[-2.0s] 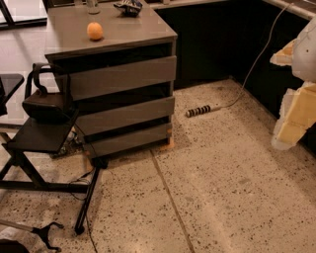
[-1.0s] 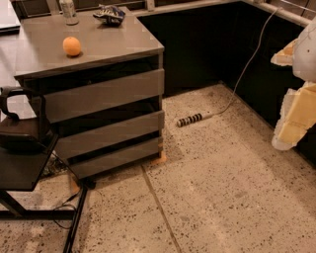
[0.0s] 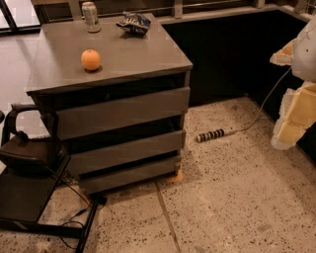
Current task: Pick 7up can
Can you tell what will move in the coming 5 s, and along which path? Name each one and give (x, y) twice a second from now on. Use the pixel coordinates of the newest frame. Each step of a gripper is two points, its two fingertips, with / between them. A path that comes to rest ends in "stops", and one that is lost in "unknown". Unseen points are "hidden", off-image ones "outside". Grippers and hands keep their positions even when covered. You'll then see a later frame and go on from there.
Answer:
7up can: (91, 17) (92, 16) (108, 19) (116, 23) (90, 31) (86, 39) (75, 49) (61, 59) (47, 70) (94, 64) (141, 58)
blue chip bag: (134, 24) (134, 22) (151, 26) (161, 31) (139, 39) (138, 46) (131, 56) (122, 66) (113, 76) (156, 76) (200, 76)

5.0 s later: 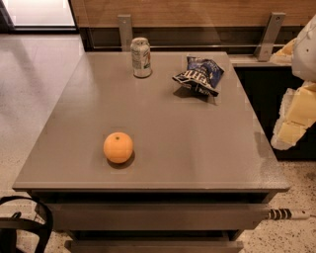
robot gripper: (279, 145)/(272, 60) (273, 130)/(275, 47) (257, 108)/(271, 33) (235, 82)/(263, 18) (213, 56)/(255, 3) (209, 55)/(250, 2) (200, 57)/(242, 7) (178, 58)/(220, 14) (162, 58)/(202, 19) (149, 57)/(187, 23) (141, 57)/(176, 27)

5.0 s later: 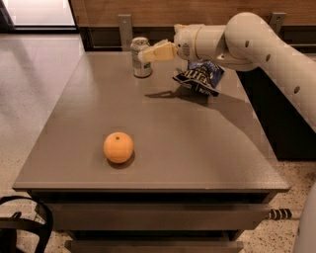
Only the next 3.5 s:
7up can: (141, 58) (141, 58) (141, 58) (141, 58) (139, 58) (137, 59) (135, 58) (133, 56)
robot gripper: (141, 57)/(176, 27) (135, 63)/(169, 36) (130, 67)/(162, 41) (127, 65)/(156, 40) (126, 61)/(149, 41) (127, 57)/(143, 43) (126, 55)/(139, 42) (125, 53)/(137, 40)

